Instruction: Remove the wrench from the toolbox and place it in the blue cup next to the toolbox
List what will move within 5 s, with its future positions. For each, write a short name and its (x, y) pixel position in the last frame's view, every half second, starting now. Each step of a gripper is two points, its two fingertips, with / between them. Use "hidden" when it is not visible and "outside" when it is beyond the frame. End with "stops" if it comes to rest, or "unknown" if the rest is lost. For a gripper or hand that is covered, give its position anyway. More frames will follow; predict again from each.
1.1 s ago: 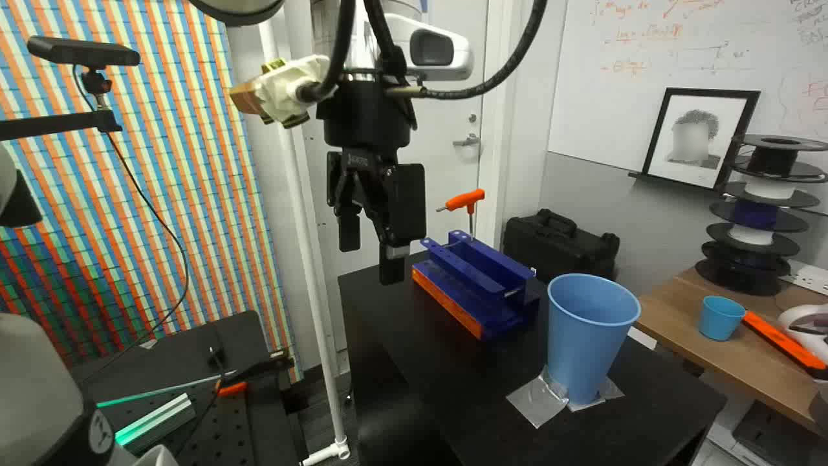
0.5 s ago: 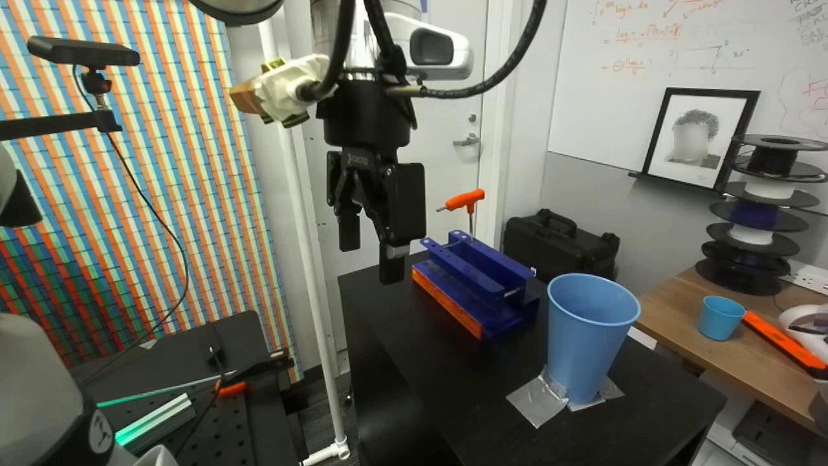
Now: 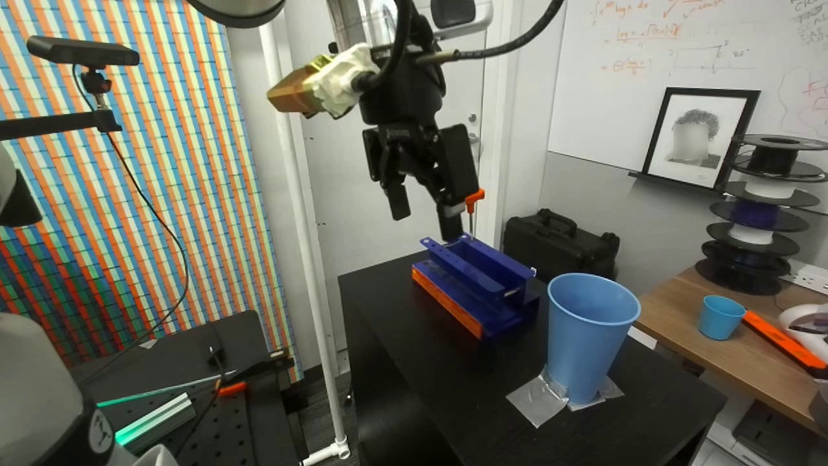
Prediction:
orange T-handle hex wrench: (466, 214) (466, 214) (466, 214) (466, 214) (468, 210) (469, 194) (470, 165) (470, 129) (472, 107) (498, 127) (511, 158)
gripper: (451, 239)/(403, 221) (504, 187)/(458, 175) (489, 197)/(453, 181) (492, 222)/(467, 207) (483, 216)/(477, 212) (484, 204)/(481, 202) (486, 169)/(483, 167) (485, 126)/(481, 124) (492, 106)/(488, 104) (530, 119)/(526, 116) (533, 165)/(529, 160)

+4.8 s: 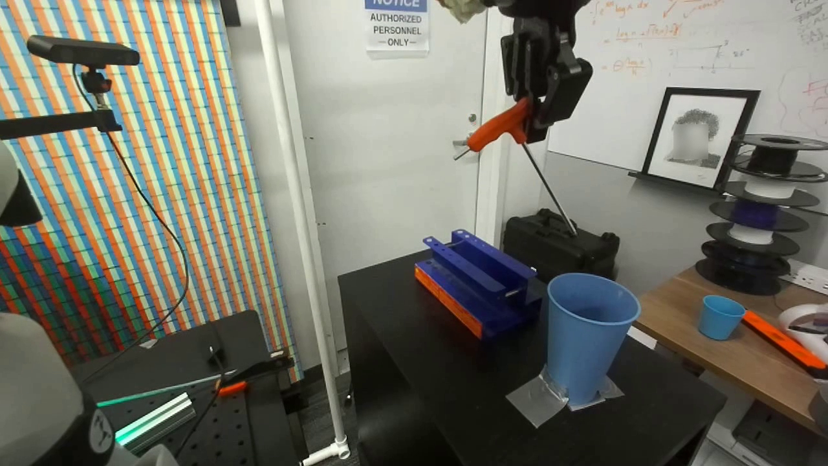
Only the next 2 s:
orange T-handle hex wrench: (512, 142) (513, 181) (530, 216) (544, 268) (549, 299)
gripper: (536, 147)/(532, 144) (535, 188)/(532, 183) (550, 224)/(547, 219) (572, 262)/(568, 254) (630, 265)/(601, 221)

